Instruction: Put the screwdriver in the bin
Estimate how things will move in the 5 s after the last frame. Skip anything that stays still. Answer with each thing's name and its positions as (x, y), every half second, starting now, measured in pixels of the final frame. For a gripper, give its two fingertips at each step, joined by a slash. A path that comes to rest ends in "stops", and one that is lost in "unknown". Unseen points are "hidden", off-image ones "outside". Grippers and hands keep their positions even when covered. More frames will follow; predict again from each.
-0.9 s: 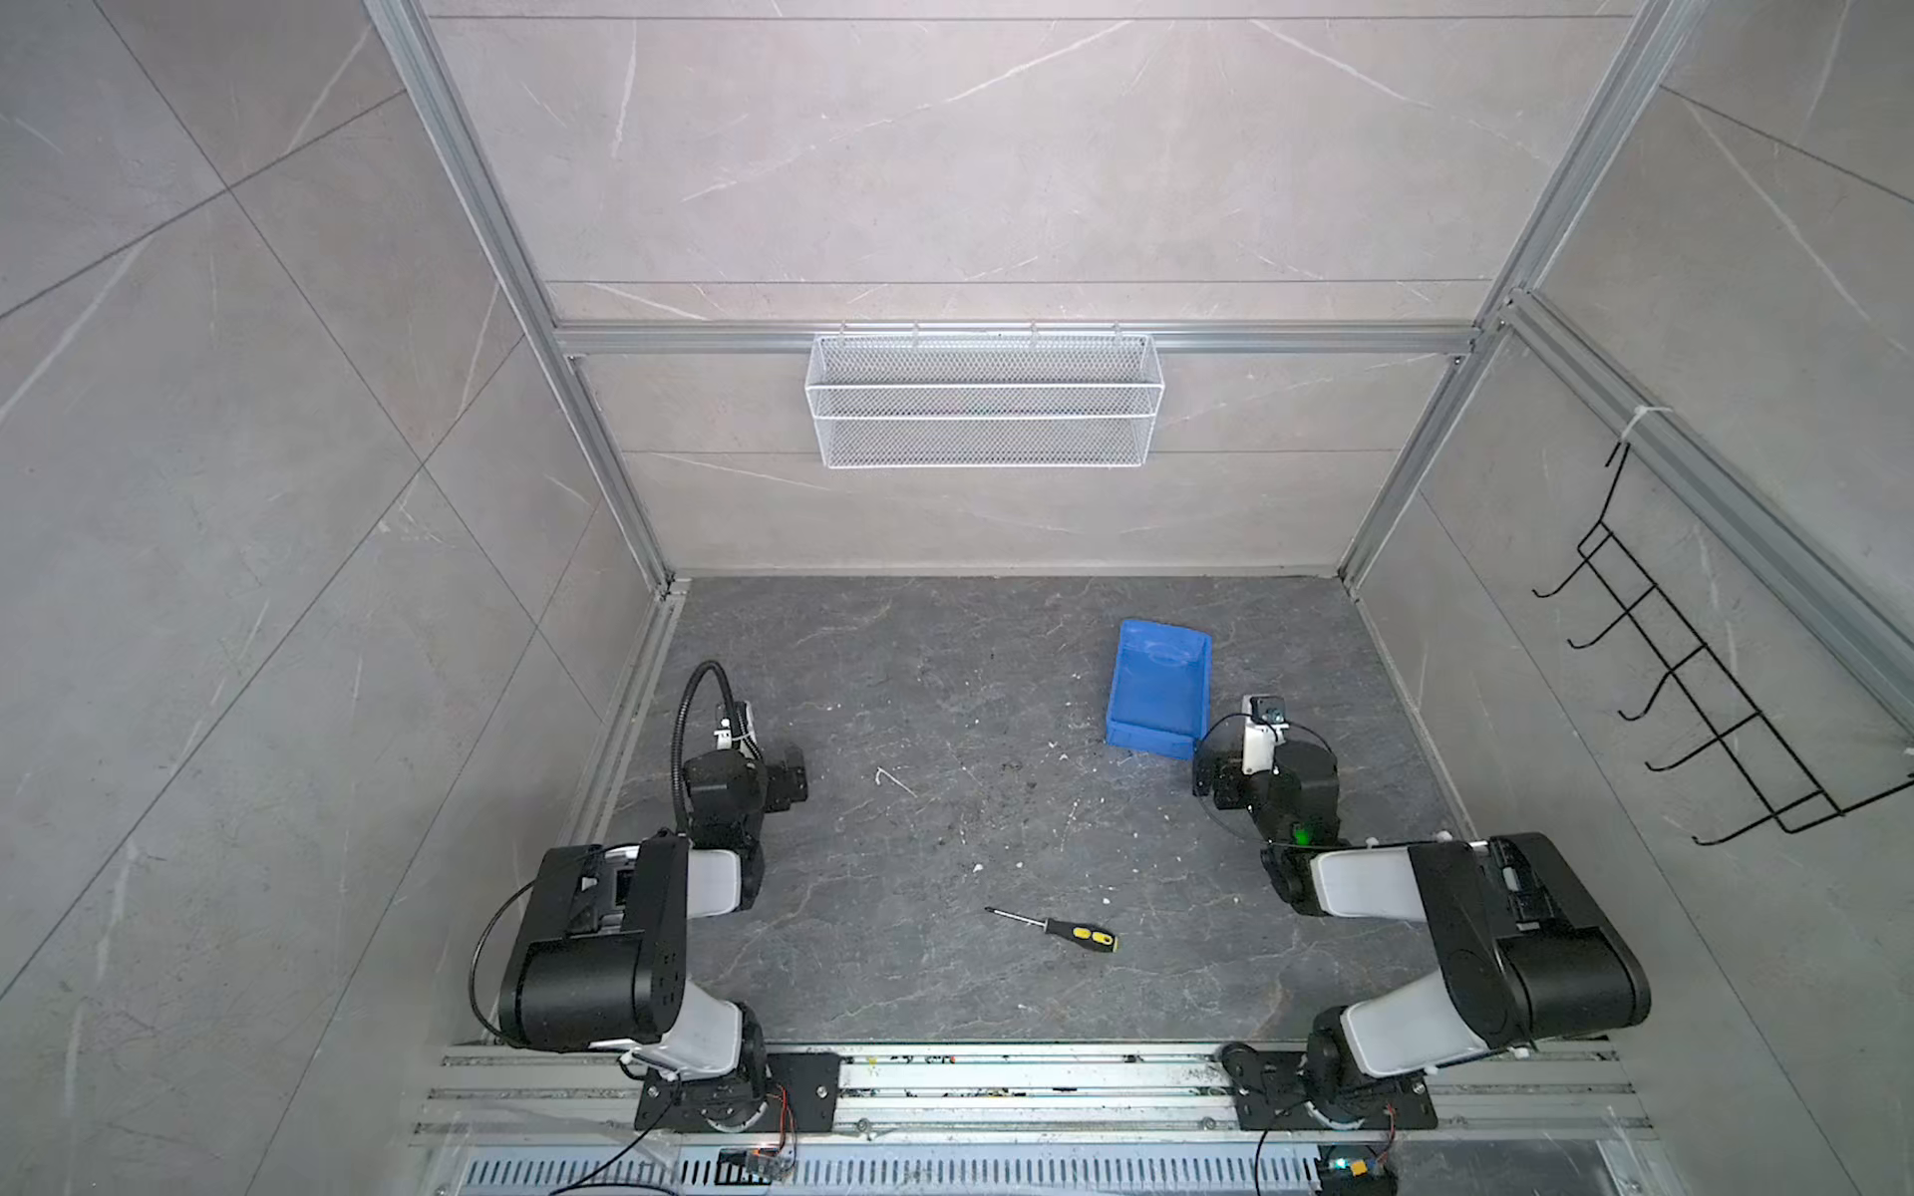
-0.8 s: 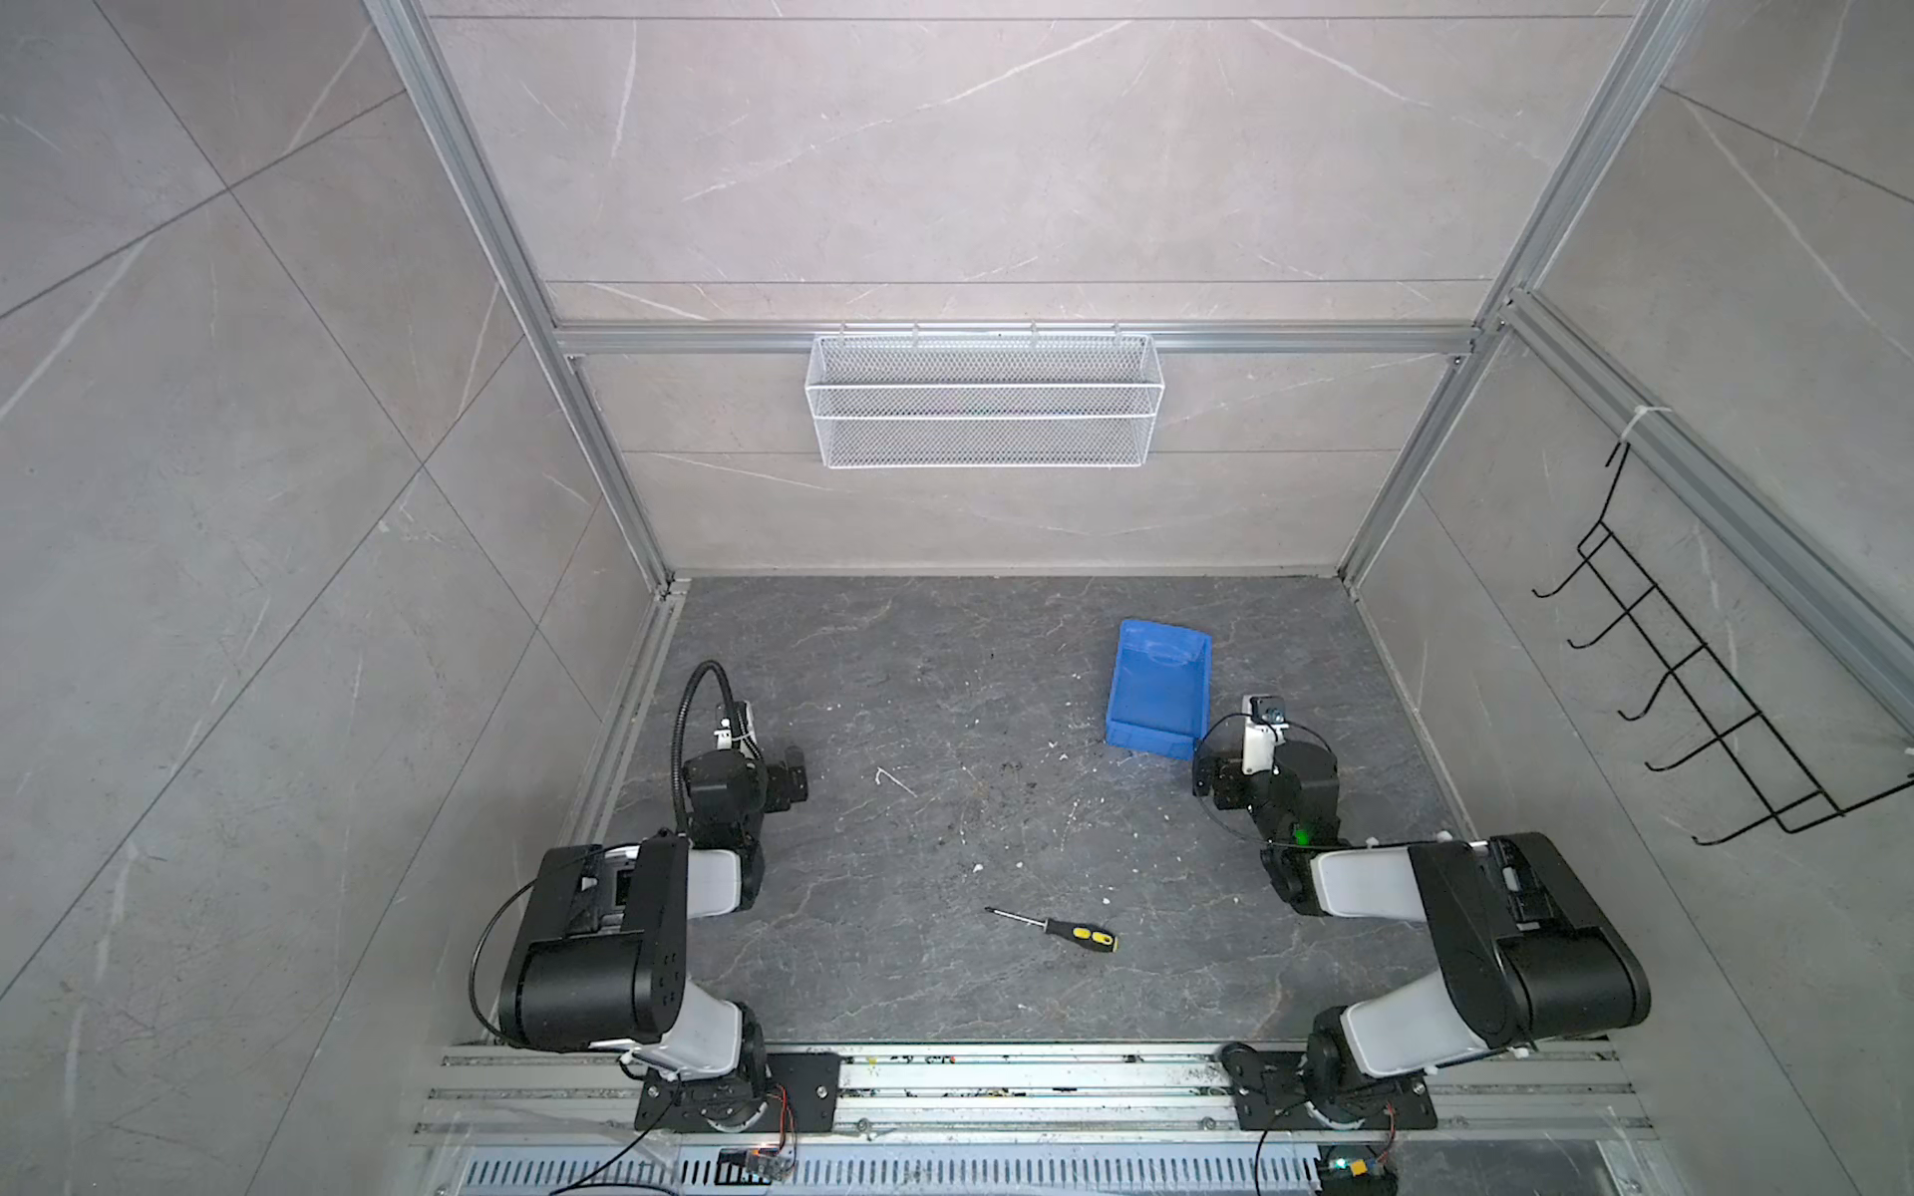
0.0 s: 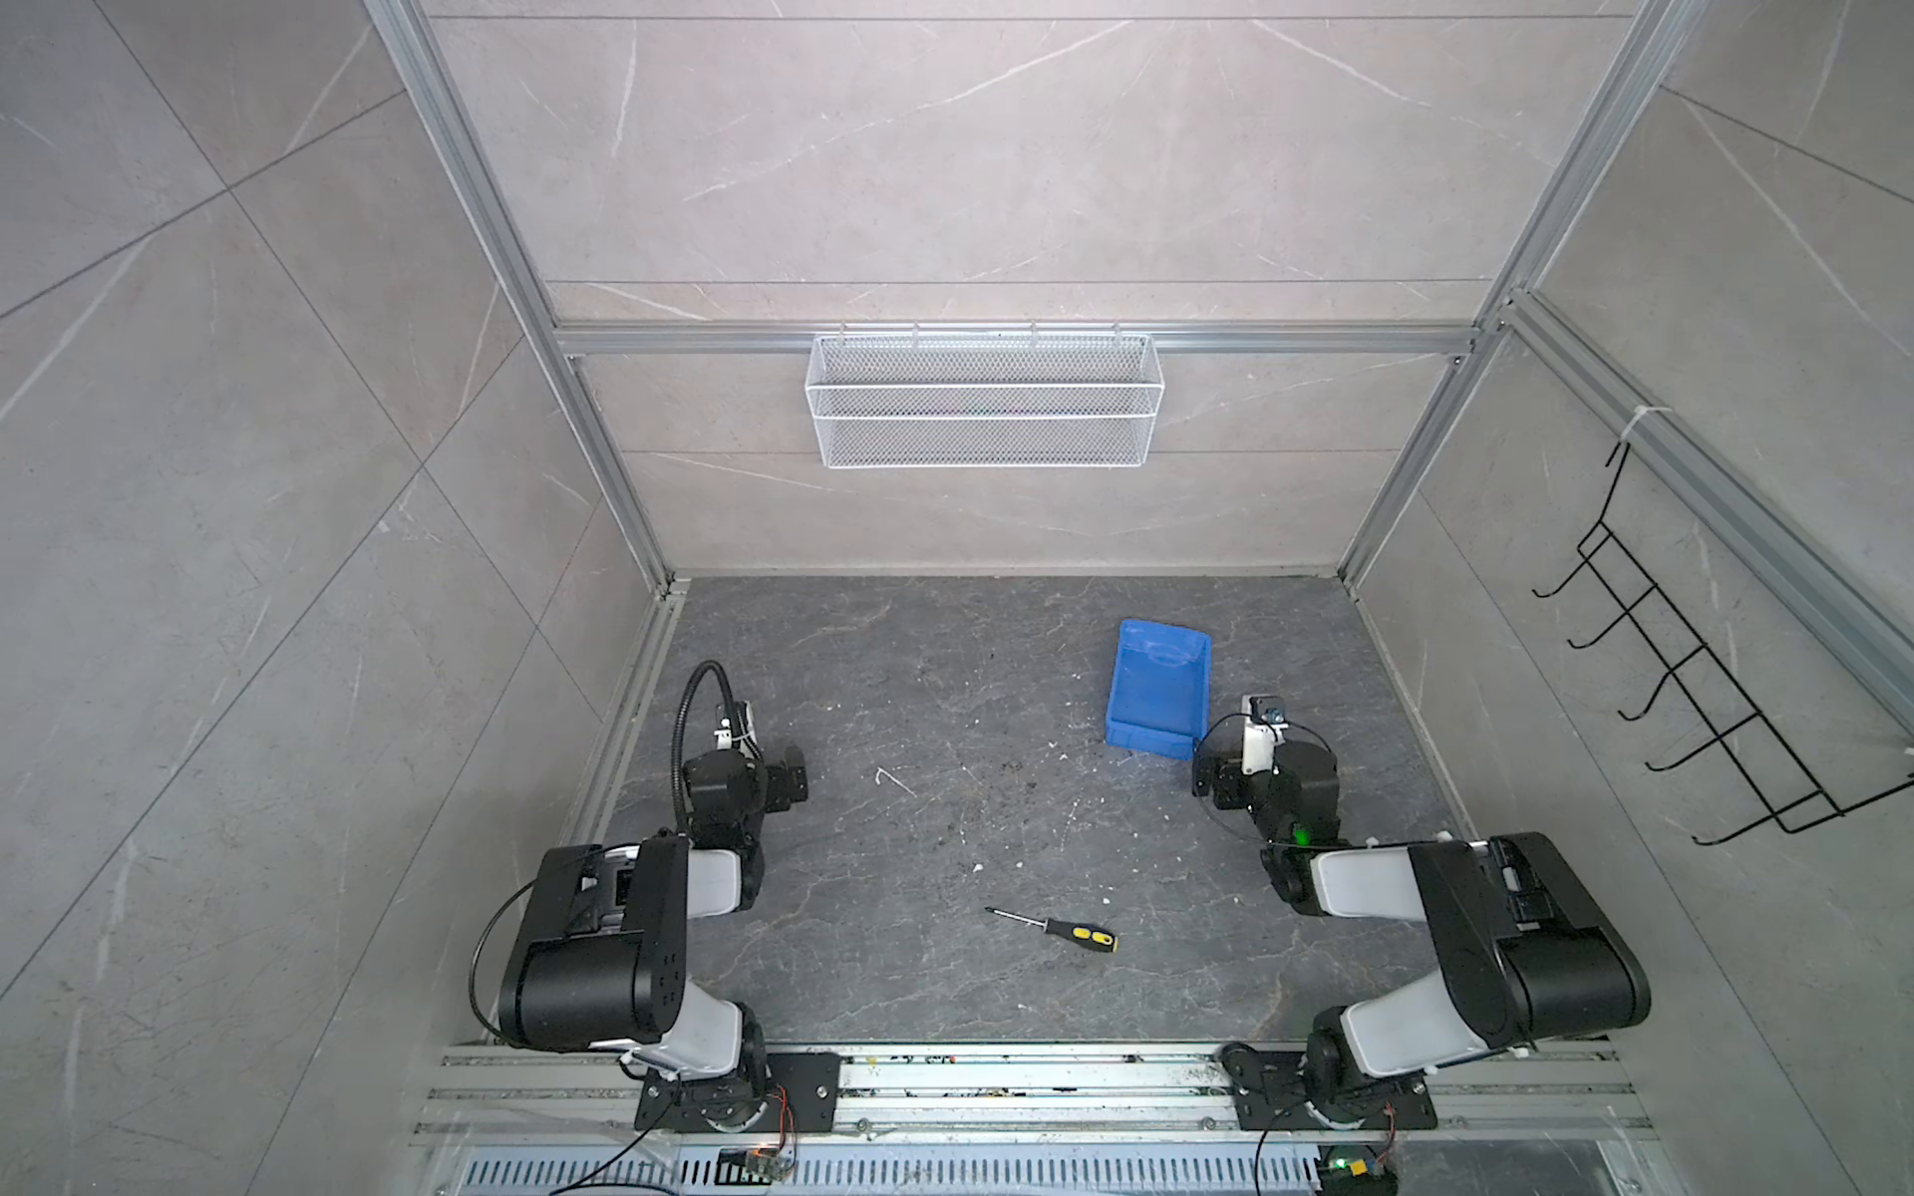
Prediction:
black and yellow screwdriver: (1059, 927) (1059, 927) (1059, 927) (1059, 927) (1059, 927) (1059, 927) (1059, 927) (1059, 927) (1059, 924) (1062, 903) (1083, 831)
left gripper: (727, 747)/(795, 747) (742, 741)/(809, 741) (801, 744)/(860, 767) (881, 780)/(928, 833) (909, 841)/(945, 905) (917, 871)/(945, 942) (921, 885)/(945, 960) (921, 888)/(945, 963) (921, 888)/(945, 963) (921, 879)/(945, 951) (930, 846)/(966, 909)
right gripper: (1202, 745)/(1271, 745) (1200, 733)/(1269, 731) (1159, 749)/(1222, 733) (1087, 813)/(1144, 772) (1053, 909)/(1096, 850) (1059, 958)/(1086, 895) (1062, 972)/(1086, 909) (1068, 945)/(1077, 924) (1068, 942)/(1077, 924) (1074, 924)/(1083, 906) (1092, 855)/(1104, 843)

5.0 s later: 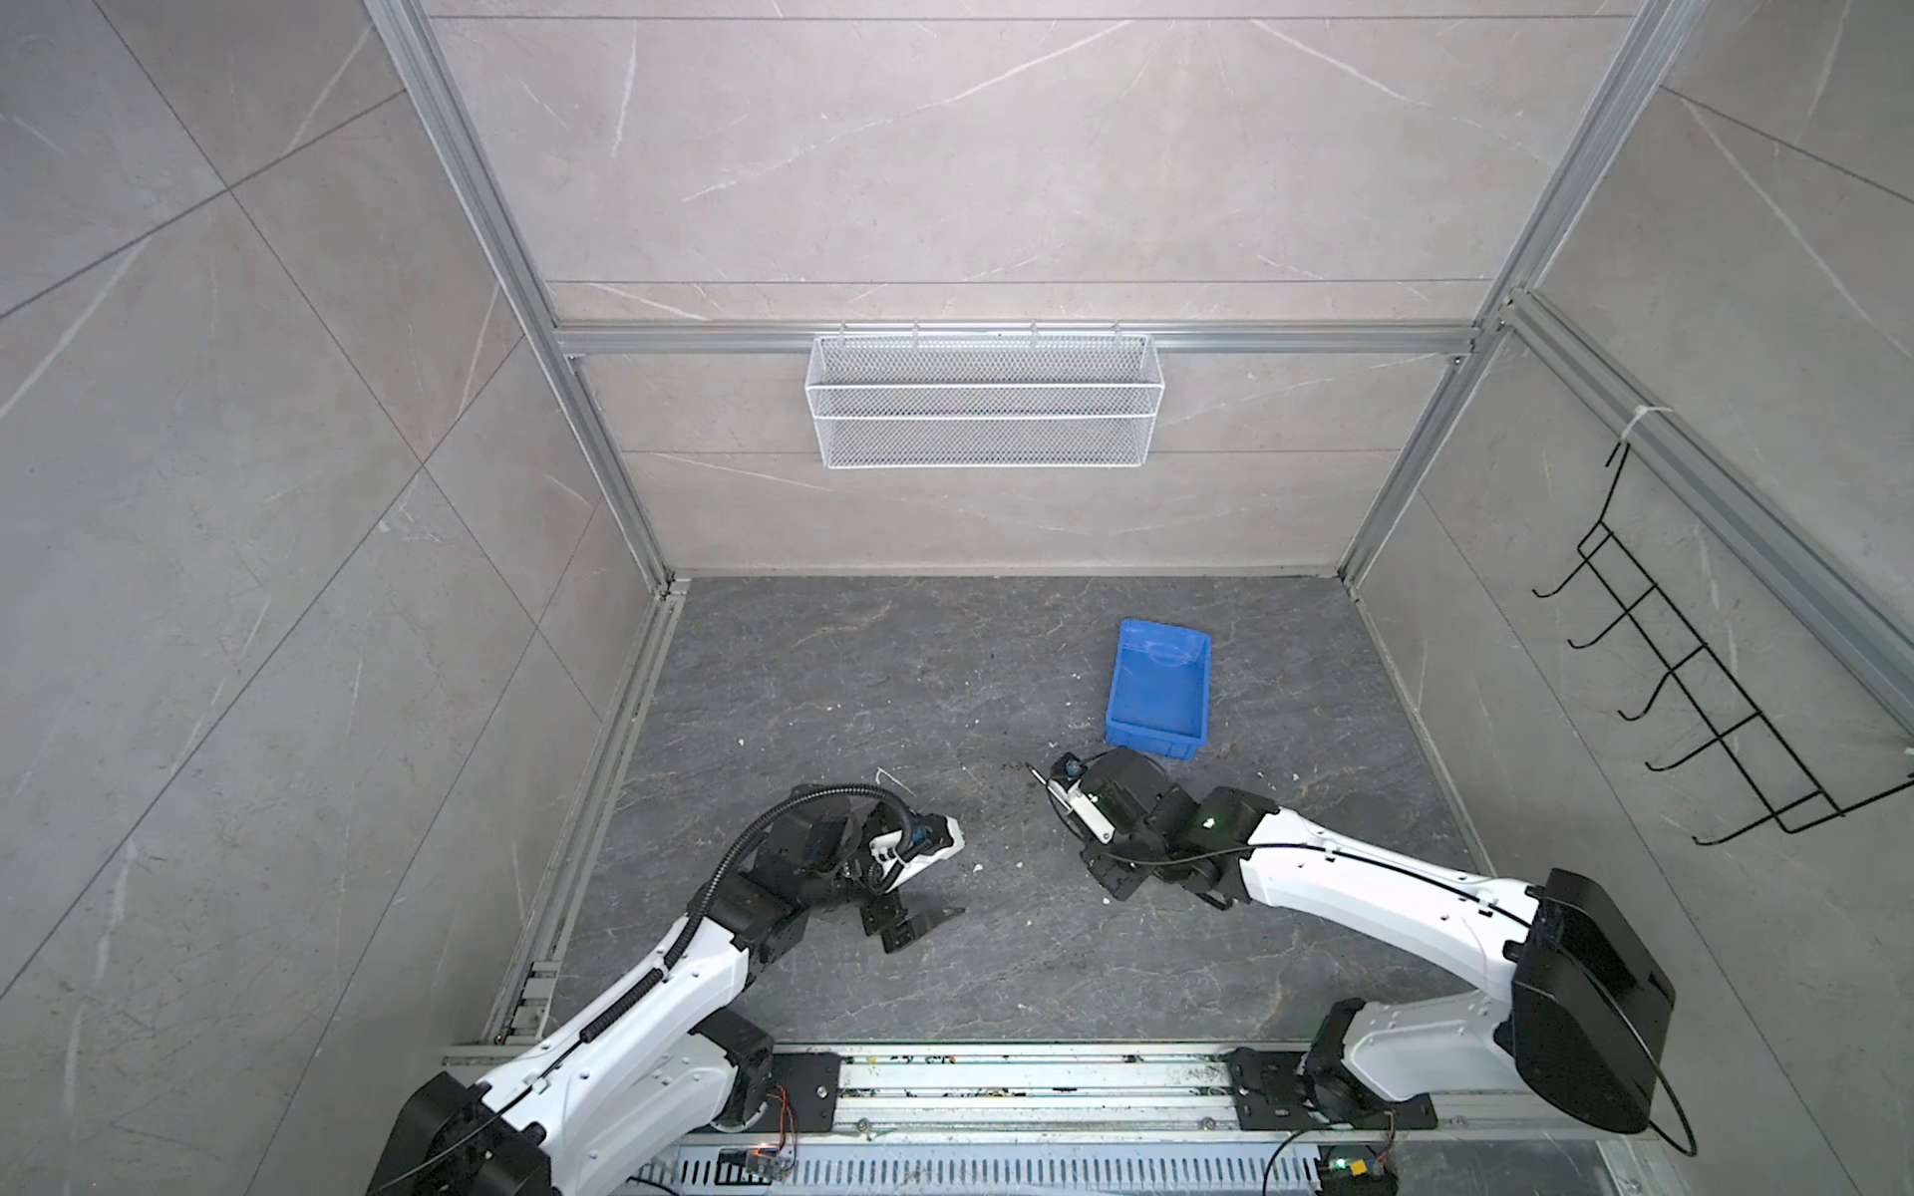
black and yellow screwdriver: (1083, 831) hidden hidden hidden hidden hidden (1142, 694) stops
left gripper: (930, 846)/(966, 909) (975, 803)/(1016, 860) (1020, 768)/(1068, 822) (1030, 763)/(1075, 815) (1031, 762)/(1077, 813) (1023, 758)/(1071, 808) (993, 751)/(1044, 795) (894, 739)/(954, 768) (790, 759)/(856, 771) (738, 759)/(804, 761) (724, 747)/(793, 747)
right gripper: (1092, 855)/(1104, 843) (1118, 780)/(1132, 774) (1137, 712)/(1151, 712) (1137, 709)/(1151, 712) (1132, 712)/(1150, 715) (1126, 704)/(1160, 710) (1137, 667)/(1175, 673) (1187, 682)/(1241, 685) (1193, 744)/(1259, 744) stops

